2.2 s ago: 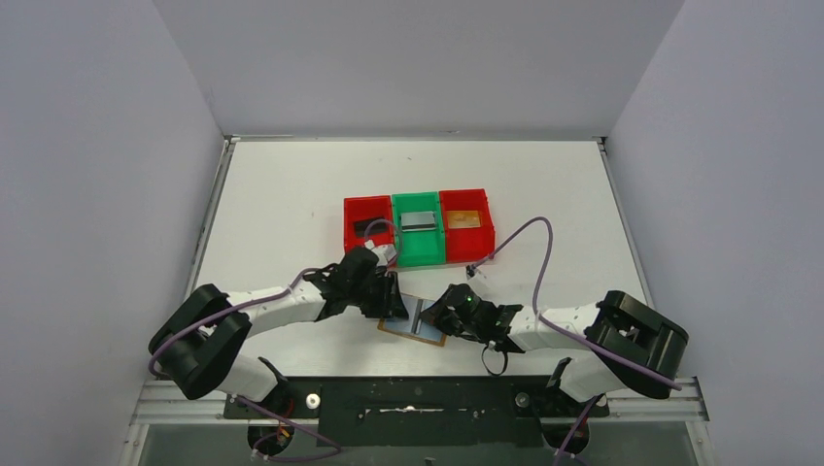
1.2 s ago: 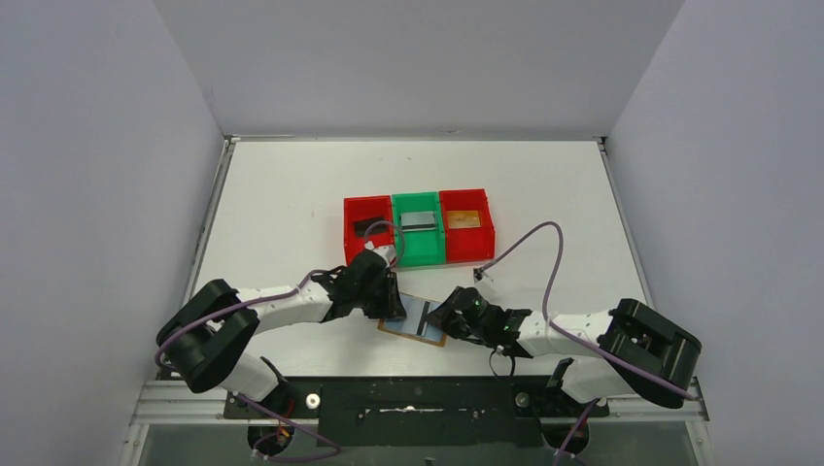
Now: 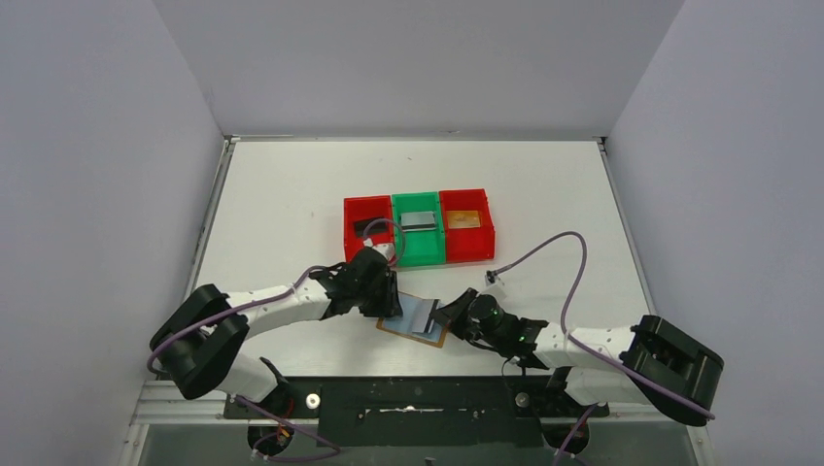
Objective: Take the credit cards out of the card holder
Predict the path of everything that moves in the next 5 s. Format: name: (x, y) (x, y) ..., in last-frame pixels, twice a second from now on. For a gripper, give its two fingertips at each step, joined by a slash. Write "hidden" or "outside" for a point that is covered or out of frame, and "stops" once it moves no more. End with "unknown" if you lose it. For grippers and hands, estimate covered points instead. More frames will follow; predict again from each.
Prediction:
silver credit card with black stripe: (426, 317) (417, 312) (415, 309) (422, 296) (430, 274) (440, 250) hidden hidden hidden hidden hidden
robot's left gripper: (395, 314)/(402, 314) (382, 311)/(397, 310) (373, 304)/(389, 303) (318, 270)/(348, 262) (289, 258)/(324, 253) (283, 259)/(319, 252) (274, 258)/(310, 249) (271, 257)/(308, 248) stops
robot's right gripper: (431, 315)/(431, 315) (428, 312)/(428, 312) (417, 307)/(417, 307) (426, 293)/(426, 293) (430, 281)/(430, 281) (443, 249)/(443, 249) (422, 228)/(422, 228) (415, 231)/(415, 231) (419, 220)/(419, 220) (417, 217)/(417, 217) (418, 224)/(418, 219)

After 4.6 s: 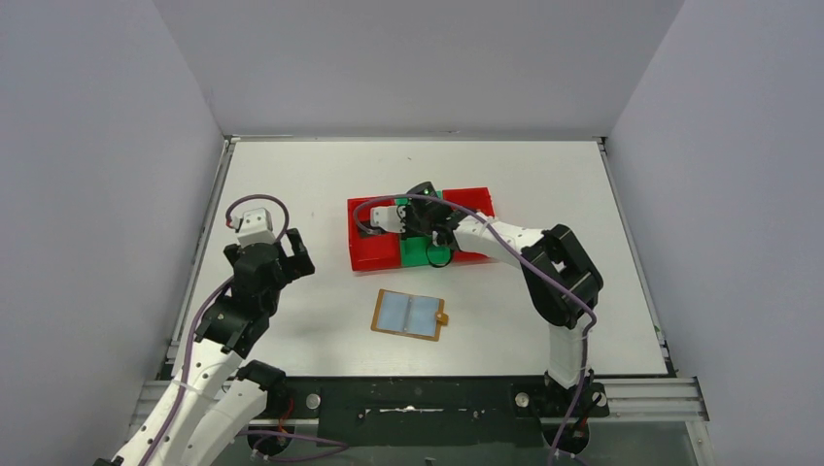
robot's right gripper: (416, 216)/(416, 216) (418, 224)/(418, 217) (413, 216)/(418, 199) (401, 238)/(430, 236) (381, 299)/(410, 302) (374, 307)/(402, 310) (380, 312)/(404, 314) (385, 313)/(401, 314) (379, 311)/(402, 313) (378, 312)/(402, 314) (389, 314)/(399, 314)

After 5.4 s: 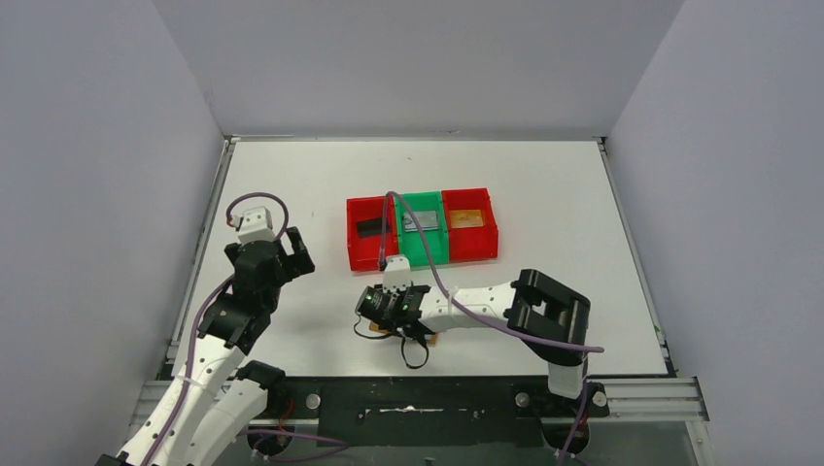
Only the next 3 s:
robot's left gripper: (268, 257)/(304, 247) (268, 257)/(304, 247) (279, 259)/(315, 251) (303, 265)/(336, 254) (269, 255)/(304, 236) (249, 258)/(286, 237) (236, 250)/(274, 227)
robot's right gripper: (387, 318)/(397, 316) (378, 311)/(409, 305) (418, 314)/(441, 317) (400, 311)/(422, 315) (444, 237)/(482, 248) (514, 201)/(553, 216) (483, 210)/(523, 215)

